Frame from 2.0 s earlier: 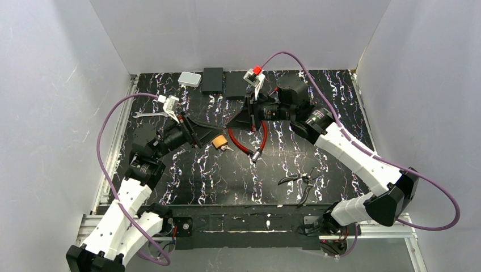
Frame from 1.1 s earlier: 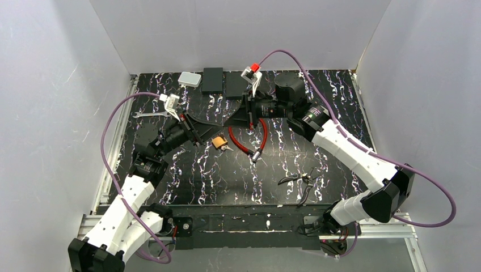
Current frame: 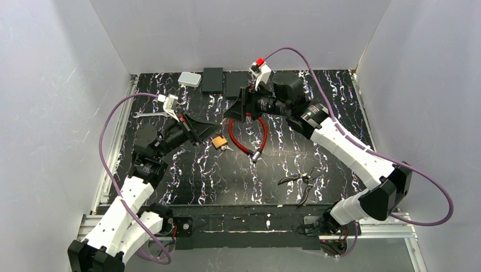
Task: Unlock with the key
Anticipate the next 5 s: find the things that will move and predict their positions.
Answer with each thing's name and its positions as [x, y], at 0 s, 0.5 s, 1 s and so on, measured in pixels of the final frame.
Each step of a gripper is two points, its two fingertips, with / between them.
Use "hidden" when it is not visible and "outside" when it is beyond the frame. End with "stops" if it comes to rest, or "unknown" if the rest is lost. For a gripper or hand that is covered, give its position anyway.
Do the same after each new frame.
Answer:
red cable lock: [249, 137] [249, 137] [249, 137] [249, 137] [249, 137] [249, 137] [247, 134] [236, 118] [247, 118] [239, 115] [250, 129]
small key: [222, 123] [217, 128] [211, 136] [207, 143] [206, 144] [204, 144] [201, 141] [198, 136] [196, 136] [198, 137] [200, 138]
robot's left gripper: [219, 126]/[219, 126] [215, 128]/[215, 128] [207, 137]/[207, 137] [203, 143]/[203, 143] [203, 143]/[203, 143] [201, 145]/[201, 145] [197, 140]/[197, 140] [195, 137]/[195, 137] [193, 139]/[193, 139] [197, 139]/[197, 139] [198, 140]/[198, 140]
robot's right gripper: [224, 112]/[236, 108] [249, 122]/[266, 121] [238, 147]/[250, 141] [242, 149]/[252, 141] [244, 153]/[250, 148] [242, 153]/[244, 152] [235, 139]/[237, 138] [224, 120]/[226, 120] [245, 120]/[246, 121] [237, 117]/[237, 118] [257, 138]/[259, 140]

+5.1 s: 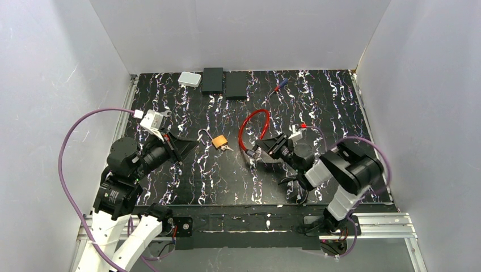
red cable lock: [254, 134] [257, 137] [260, 139] [262, 141] [262, 141] [256, 132] [255, 124] [257, 123] [259, 128] [261, 132] [264, 131]
small key: [201, 138] [205, 141] [209, 144] [211, 147] [212, 148] [204, 142] [199, 128] [206, 117] [221, 114] [231, 113] [238, 118]
robot's left gripper: [198, 140]/[198, 140] [198, 140]/[198, 140] [201, 139]/[201, 139] [207, 146]/[207, 146] [209, 149]/[209, 149] [208, 150]/[208, 150] [197, 139]/[197, 139] [199, 122]/[199, 122] [212, 115]/[212, 115] [224, 114]/[224, 114] [229, 111]/[229, 111]
robot's right gripper: [256, 140]/[258, 142] [260, 139]/[275, 141] [263, 150]/[279, 142] [255, 159]/[267, 148] [259, 160]/[267, 152] [260, 157]/[263, 154] [236, 130]/[241, 130] [244, 105]/[248, 109] [248, 102]/[250, 108] [252, 108]/[255, 113] [254, 109]/[256, 114]

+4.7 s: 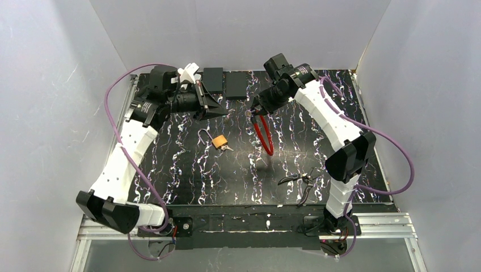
red cable lock: [262, 132] [264, 130] [271, 132] [272, 133] [273, 134] [272, 134] [273, 135] [272, 137] stops
small key: [232, 113] [242, 120] [244, 125] [249, 121] [255, 116] [258, 116] [258, 116] [256, 121] stops
robot's left gripper: [227, 112]/[227, 112] [237, 119]/[237, 119] [241, 125]/[241, 125] [246, 117]/[246, 117] [251, 115]/[251, 115] [254, 116]/[254, 116] [253, 117]/[253, 117] [252, 122]/[252, 122] stops
robot's right gripper: [253, 109]/[256, 114] [256, 107]/[259, 112] [260, 110]/[264, 115] [262, 116]/[265, 120] [264, 112]/[267, 116] [263, 112]/[266, 117] [263, 114]/[266, 118] [261, 117]/[264, 121] [259, 118]/[262, 122] stops

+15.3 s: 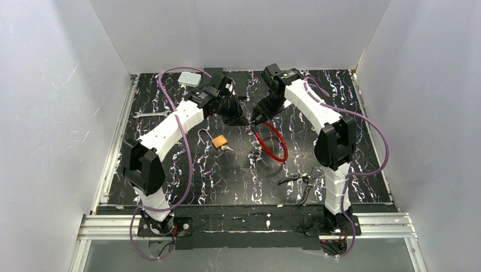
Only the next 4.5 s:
red cable lock: [269, 140] [269, 140] [269, 140] [269, 141] [269, 142] [269, 142] [270, 142] [271, 142] [272, 148] [274, 160]
robot's left gripper: [247, 123]/[247, 123] [248, 123]/[248, 123] [247, 124]/[247, 124] [247, 125]/[247, 125] [245, 126]/[245, 126] [247, 127]/[247, 127] [247, 130]/[247, 130] [246, 130]/[246, 130] [247, 132]/[247, 132] [243, 120]/[247, 139]

